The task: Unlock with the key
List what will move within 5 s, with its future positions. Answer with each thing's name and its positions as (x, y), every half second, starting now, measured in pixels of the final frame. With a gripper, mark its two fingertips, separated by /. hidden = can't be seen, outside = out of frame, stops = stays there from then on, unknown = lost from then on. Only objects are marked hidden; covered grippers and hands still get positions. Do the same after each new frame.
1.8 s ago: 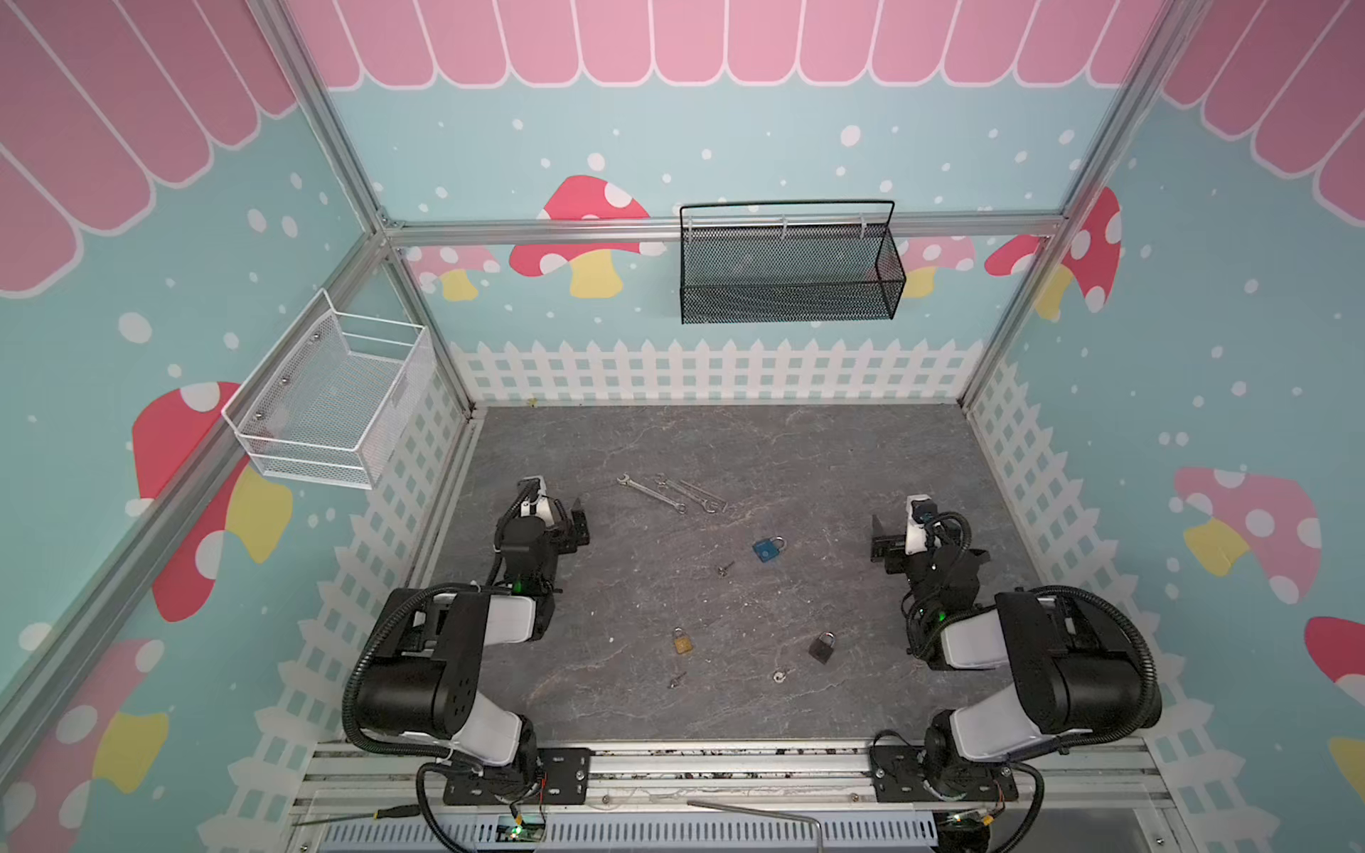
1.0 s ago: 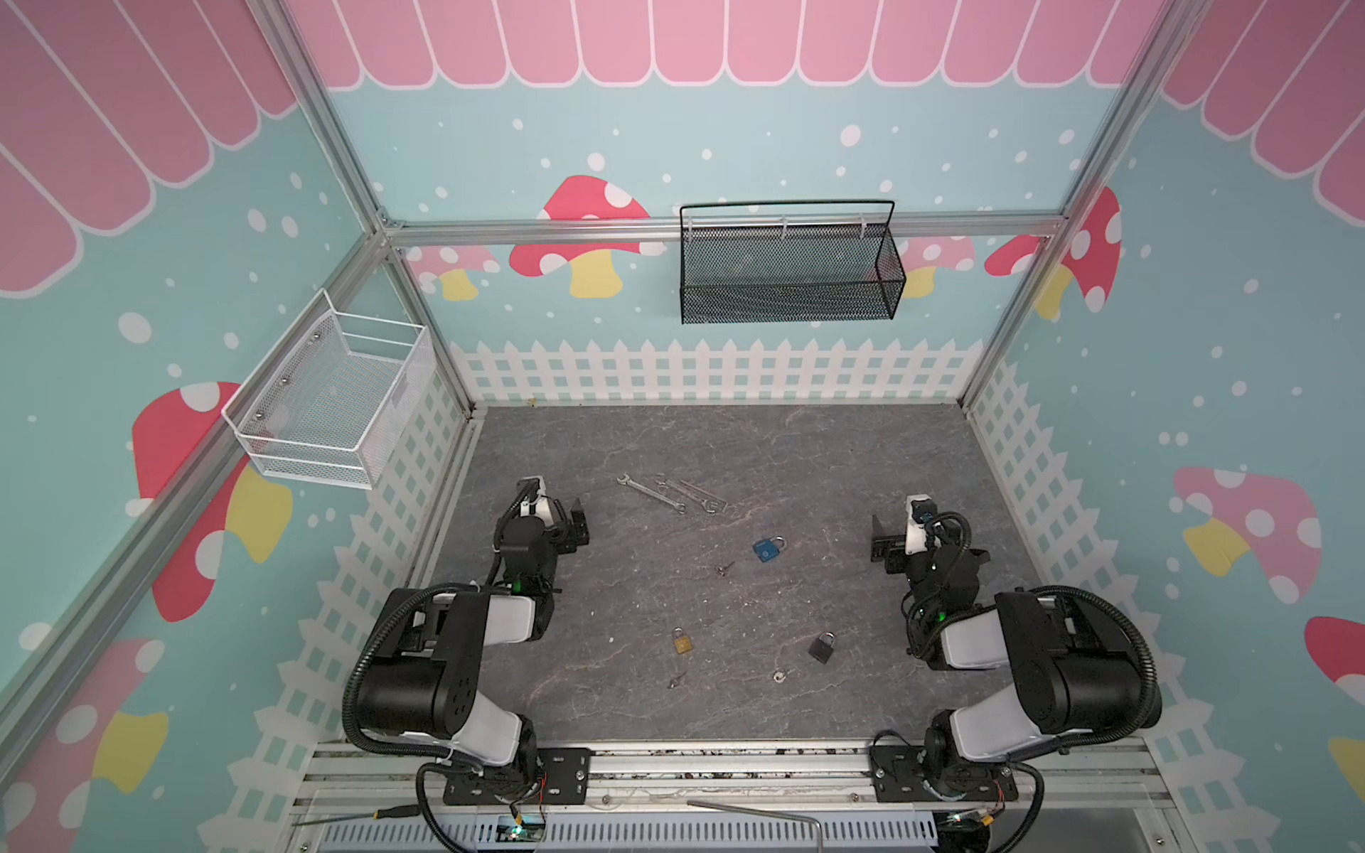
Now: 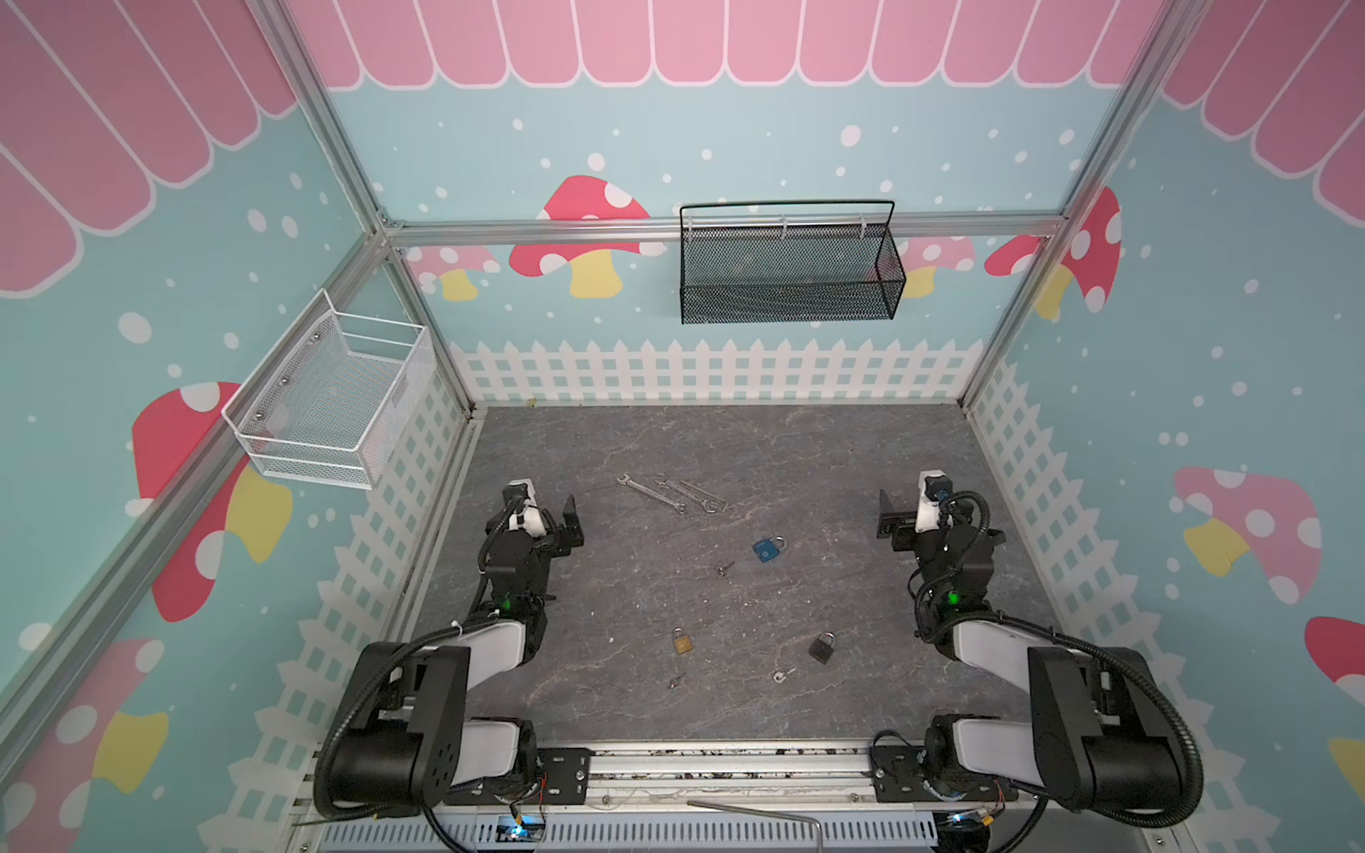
robot's left gripper: (517, 504)/(571, 498) (504, 502)/(550, 479) (539, 533)/(575, 504) (616, 552)/(658, 538) (656, 596)/(702, 589) (667, 611)/(714, 602) (663, 616)/(709, 605) (658, 619)/(703, 605) stops
robot's right gripper: (888, 490)/(943, 490) (906, 480)/(950, 501) (868, 503)/(906, 523) (807, 540)/(847, 547) (775, 617)/(808, 615) (769, 672)/(796, 669) (762, 679)/(789, 676) (750, 680)/(777, 676) stops

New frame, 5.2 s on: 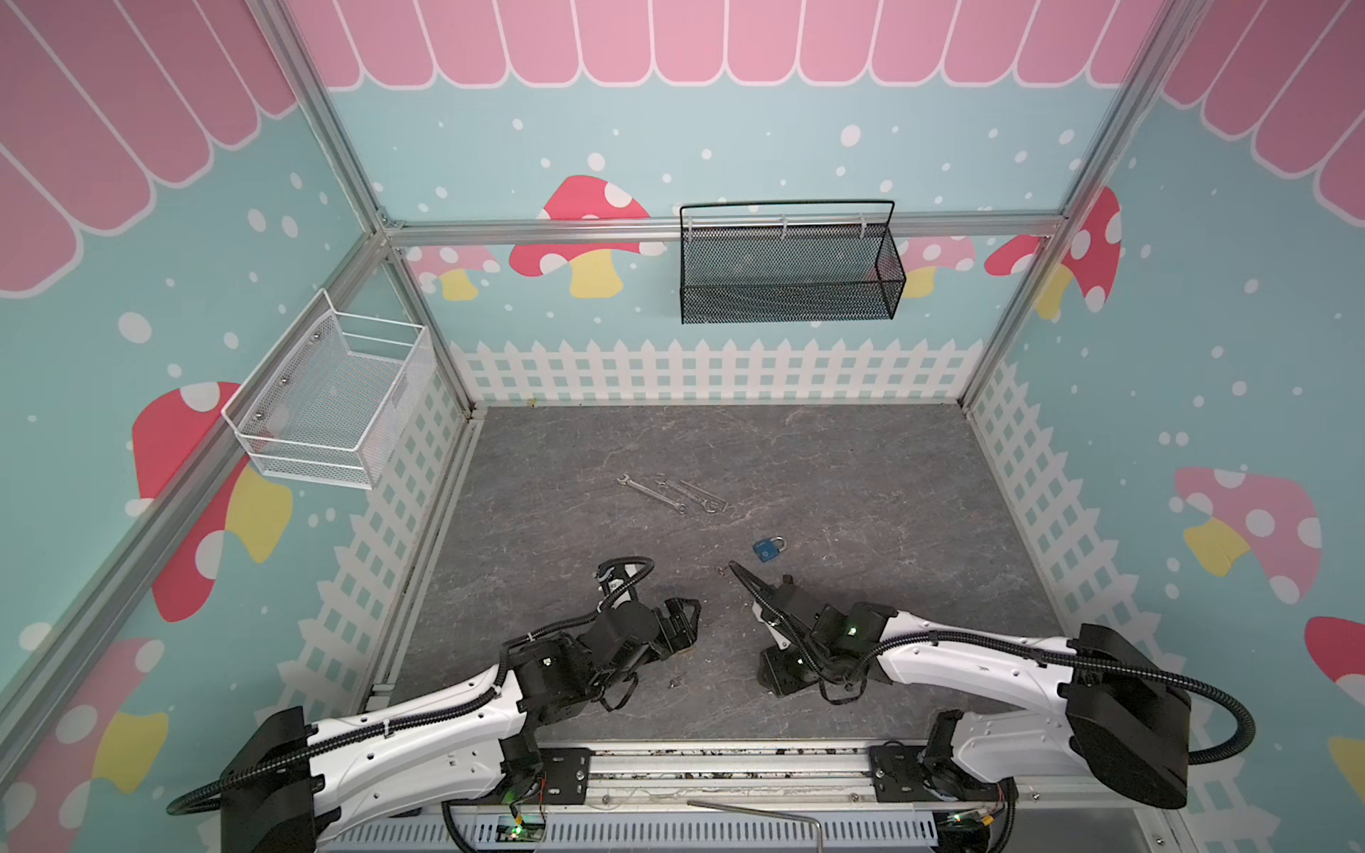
robot's right gripper: (757, 679)/(775, 675) (760, 688)/(783, 684) (766, 682)/(791, 678) (787, 689)/(813, 684) (787, 699)/(810, 700) (774, 685)/(795, 686) (767, 685)/(789, 683) (773, 688)/(784, 687) (774, 681)/(776, 681) (775, 671)/(775, 671) (770, 652)/(770, 652)

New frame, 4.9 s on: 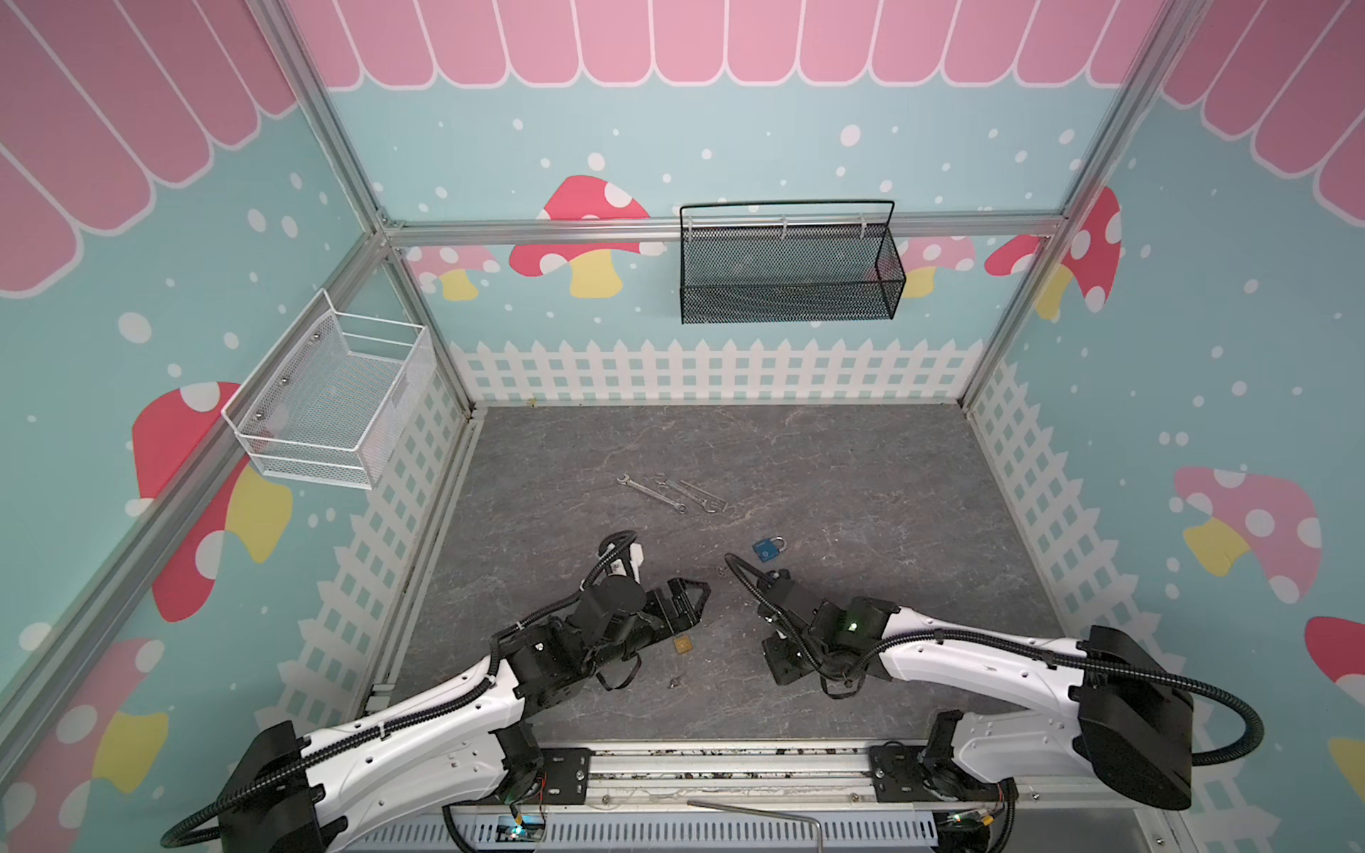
silver key: hidden hidden (749, 583) (742, 586) (727, 618) (718, 643) (721, 642) hidden hidden hidden hidden
robot's left gripper: (667, 608)/(707, 590) (704, 594)/(729, 580) (730, 569)/(750, 560) (736, 571)/(747, 567) (743, 567)/(754, 563) (736, 564)/(744, 560) (708, 611)/(727, 613) (707, 629)/(726, 637) (719, 638)/(734, 644) (719, 645)/(731, 650) (716, 666)/(730, 669)
robot's right gripper: (772, 655)/(772, 655) (758, 628)/(758, 628) (751, 600)/(751, 600) (750, 591)/(750, 591) (748, 592)/(749, 592) (751, 590)/(751, 590) (767, 628)/(774, 626) (775, 626)/(786, 625) stops

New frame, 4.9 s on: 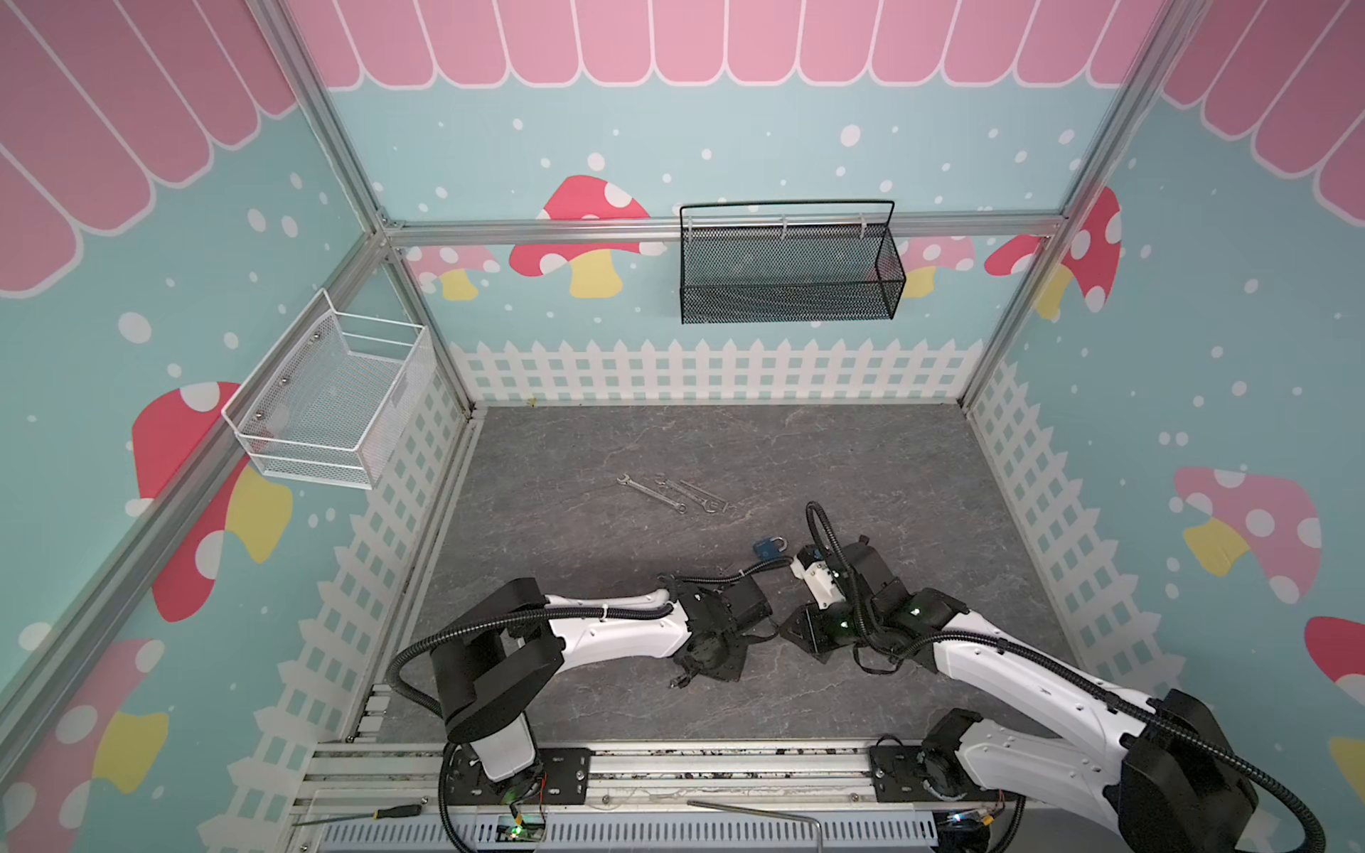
silver key: hidden hidden (723, 667) hidden hidden hidden (714, 642) (723, 610) (726, 576) (722, 564) (721, 562)
robot's left gripper: (716, 663)/(728, 667) (712, 642)/(732, 640) (668, 618)/(688, 612) (649, 621)/(670, 615) (643, 624)/(664, 618) (644, 623)/(666, 616) (662, 618)/(682, 609) (689, 606)/(703, 590) (713, 582)/(717, 552) (726, 568)/(723, 538) (721, 554)/(719, 542)
robot's right gripper: (780, 631)/(791, 630) (776, 637)/(790, 638) (735, 672)/(753, 674) (717, 670)/(733, 672) (711, 666)/(723, 668) (712, 662)/(716, 663) (715, 654)/(715, 654) (728, 622)/(728, 622) (734, 568)/(734, 568) stops

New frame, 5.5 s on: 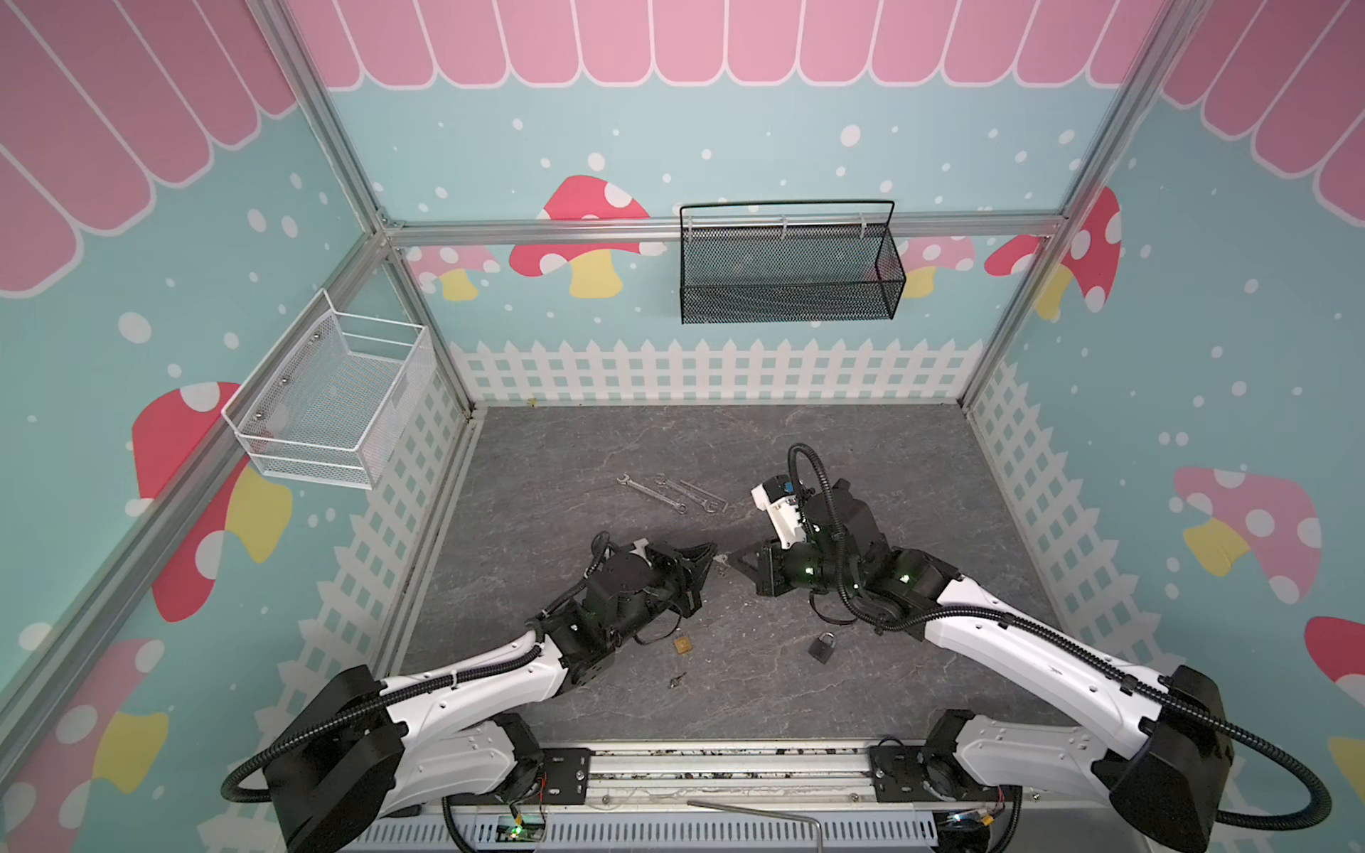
silver key: (721, 559) (727, 544) (733, 529) (737, 518) (741, 516) (749, 516) (797, 529) (847, 538) (862, 541) stops
robot's left gripper: (716, 547)/(716, 547) (716, 539)/(716, 539) (728, 497)/(728, 497) (745, 492)/(745, 492) (749, 493)/(749, 493) (749, 493)/(749, 493) (735, 519)/(760, 520) (798, 624)/(830, 646) (813, 637)/(843, 662) (813, 643)/(834, 659) (818, 644)/(831, 654)
robot's right gripper: (731, 560)/(731, 560) (733, 557)/(745, 556) (745, 545)/(756, 545) (742, 528)/(743, 526) (741, 528)/(741, 527) (743, 528)/(743, 528) (798, 533)/(799, 533) (852, 547)/(852, 548) (862, 548)/(862, 549) stops

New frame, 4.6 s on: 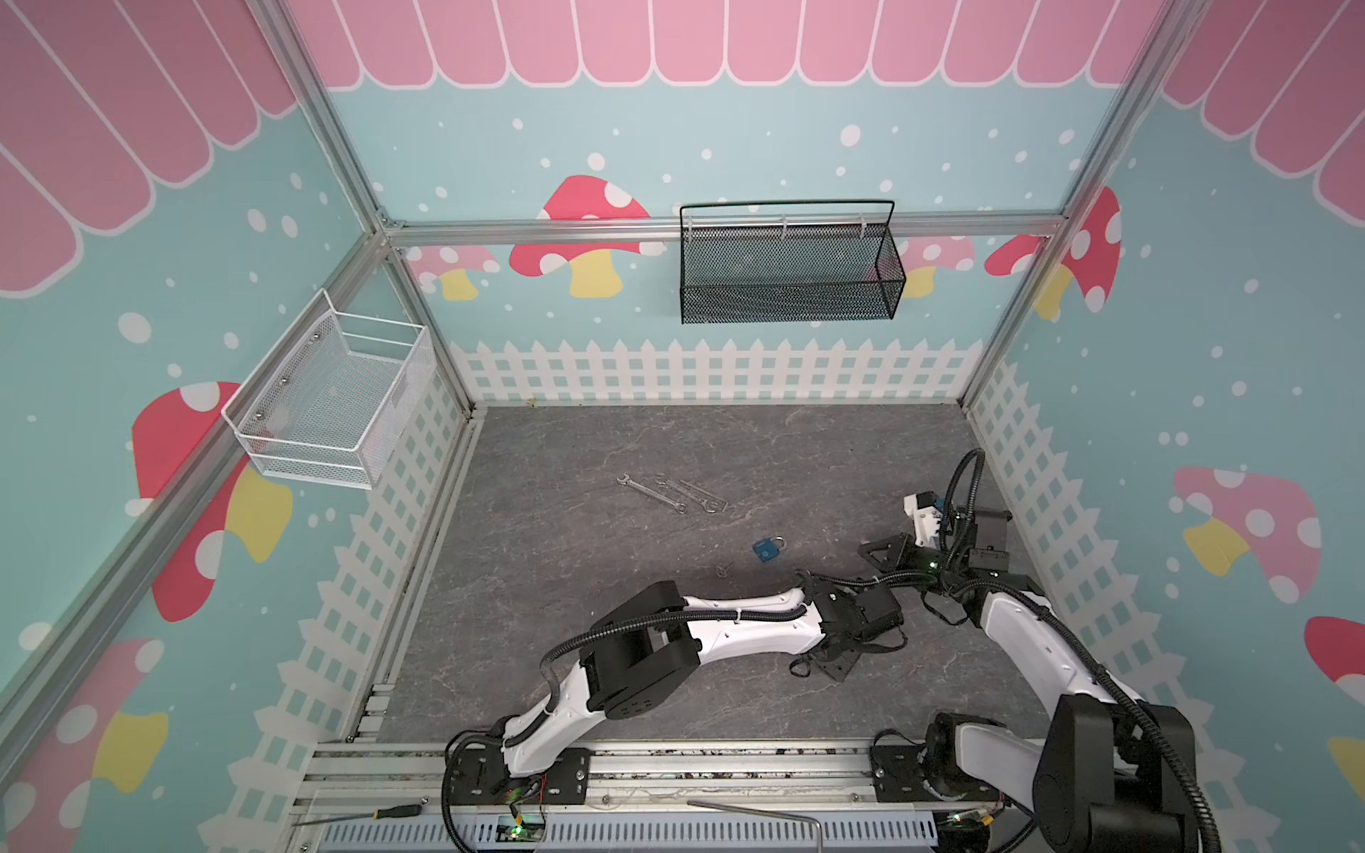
silver key: (866, 544) (867, 542) (850, 547) (798, 586) (757, 604) (740, 601) stops
robot's left gripper: (814, 643)/(835, 659) (819, 643)/(830, 652) (774, 609)/(788, 610) (724, 588)/(735, 579) (716, 582)/(724, 571) stops
robot's right gripper: (864, 549)/(865, 550) (866, 548)/(866, 548) (864, 548)/(865, 549) (796, 594)/(797, 595) (747, 610)/(748, 610) (736, 605)/(736, 605) stops

